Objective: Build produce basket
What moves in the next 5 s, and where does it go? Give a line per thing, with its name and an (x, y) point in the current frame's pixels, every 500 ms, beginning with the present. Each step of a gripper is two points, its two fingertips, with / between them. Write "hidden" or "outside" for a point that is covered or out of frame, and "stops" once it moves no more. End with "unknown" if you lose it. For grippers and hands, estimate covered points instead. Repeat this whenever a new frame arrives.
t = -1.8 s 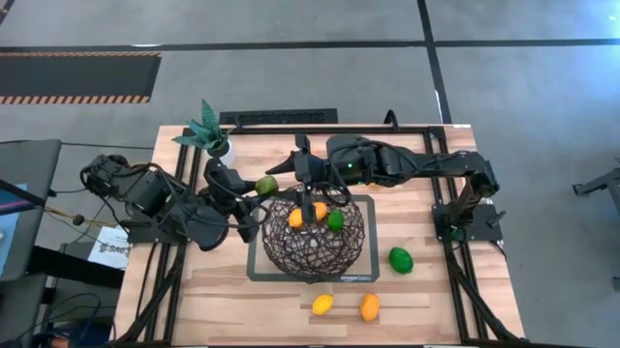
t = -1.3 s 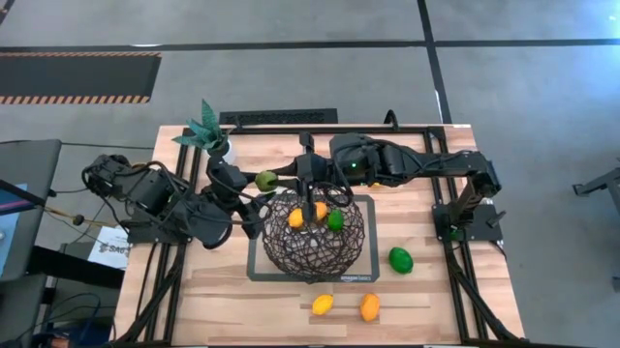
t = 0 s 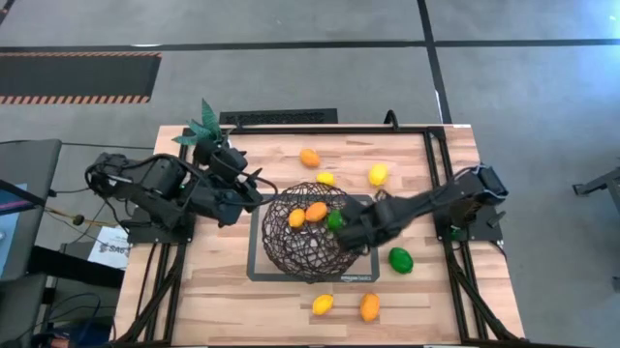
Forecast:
robot's left gripper: (247, 153)/(261, 168) (250, 156)/(263, 171) (249, 153)/(263, 167) (249, 150)/(263, 165) (250, 152)/(264, 167) (258, 151)/(266, 167) (277, 147)/(283, 162) (299, 160)/(300, 175) (315, 157)/(315, 172) (302, 146)/(300, 160) (307, 153)/(303, 165)
robot's right gripper: (362, 220)/(363, 218) (328, 230)/(329, 229) (338, 235)/(338, 234) (338, 238)/(341, 233) (329, 237)/(337, 225) (314, 209)/(318, 194) (363, 165)/(374, 155) (394, 162)/(406, 151) (397, 167)/(408, 156) (392, 181)/(403, 170) (377, 192)/(388, 182)

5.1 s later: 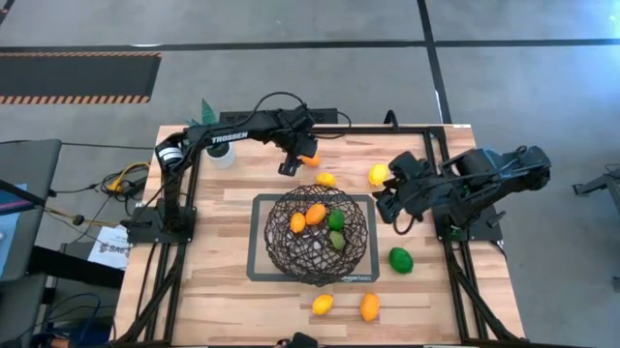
orange fruit: (309, 158) (310, 158) (311, 158) hidden hidden hidden (304, 148) (302, 162) (301, 217) (302, 234) (307, 239)
robot's left gripper: (308, 152)/(304, 163) (307, 152)/(305, 162) (313, 150)/(309, 164) (311, 149)/(307, 164) (312, 150)/(309, 164) (309, 156)/(306, 167) (307, 149)/(306, 159) (311, 157)/(310, 168) (311, 216)/(309, 229) (312, 228)/(314, 240) (317, 233)/(318, 244)
robot's right gripper: (371, 194)/(383, 184) (356, 201)/(368, 191) (356, 205)/(367, 194) (356, 212)/(367, 201) (354, 213)/(365, 202) (354, 214)/(364, 204) (362, 210)/(370, 201) (385, 193)/(391, 186) (394, 176)/(399, 168) (396, 181)/(401, 173) (390, 197)/(394, 188)

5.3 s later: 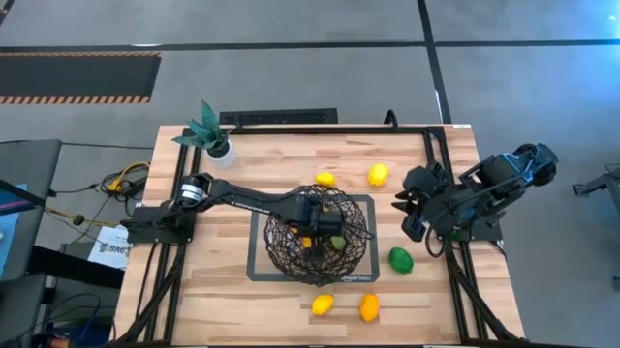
robot's left gripper: (318, 222)/(320, 247) (321, 219)/(321, 241) (310, 185)/(312, 208) (291, 156)/(297, 178) (276, 149)/(284, 171) (276, 149)/(283, 172) (272, 137)/(281, 158) (273, 132)/(277, 155) (272, 130)/(274, 151) (272, 125)/(274, 146) (274, 124)/(276, 145)
robot's right gripper: (392, 205)/(396, 196) (396, 203)/(400, 195) (406, 167)/(412, 161) (420, 173)/(426, 169) (397, 201)/(403, 197) (381, 192)/(394, 184) (373, 174)/(388, 172) (372, 171)/(388, 175) (371, 174)/(386, 179) (374, 172)/(389, 175) (378, 165)/(393, 169)

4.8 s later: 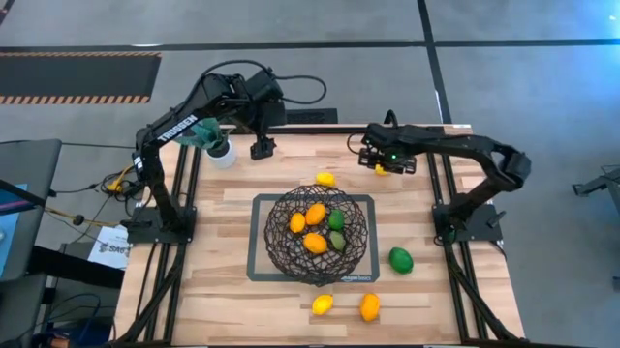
robot's right gripper: (373, 167)/(388, 170) (378, 173)/(393, 173) (389, 179)/(399, 169) (394, 170)/(404, 158) (398, 168)/(407, 155) (390, 168)/(399, 155) (386, 173)/(395, 161) (381, 173)/(389, 161) (384, 174)/(394, 158) (382, 174)/(392, 158) (379, 176)/(388, 161)

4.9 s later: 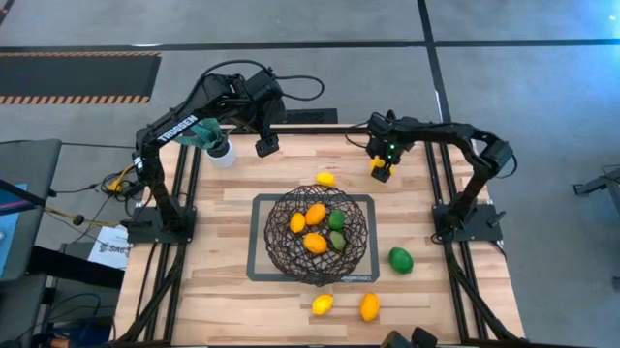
large yellow lemon: (383, 165) (383, 165) (384, 164) (383, 163) (374, 161) (356, 172) (335, 190) (315, 212) (300, 239) (295, 248) (295, 248)
robot's right gripper: (379, 177)/(389, 162) (382, 172)/(390, 161) (379, 175)/(390, 160) (381, 174)/(389, 164) (370, 165)/(378, 152) (347, 196)/(351, 180) (322, 212)/(324, 195) (326, 220)/(329, 196) (332, 214)/(334, 190) (348, 195)/(357, 173) (338, 170)/(349, 150)

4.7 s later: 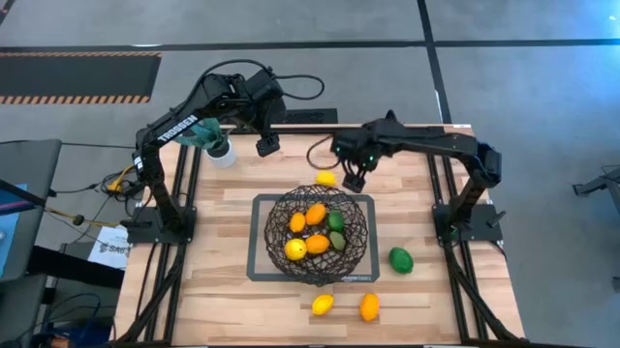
robot's right gripper: (353, 182)/(364, 162) (330, 164)/(339, 145) (332, 158)/(341, 142) (322, 176)/(330, 159) (321, 182)/(327, 164) (321, 183)/(326, 167) (320, 184)/(325, 168) (324, 189)/(328, 173) (323, 186)/(327, 170) (322, 181)/(325, 165) (323, 187)/(326, 171)

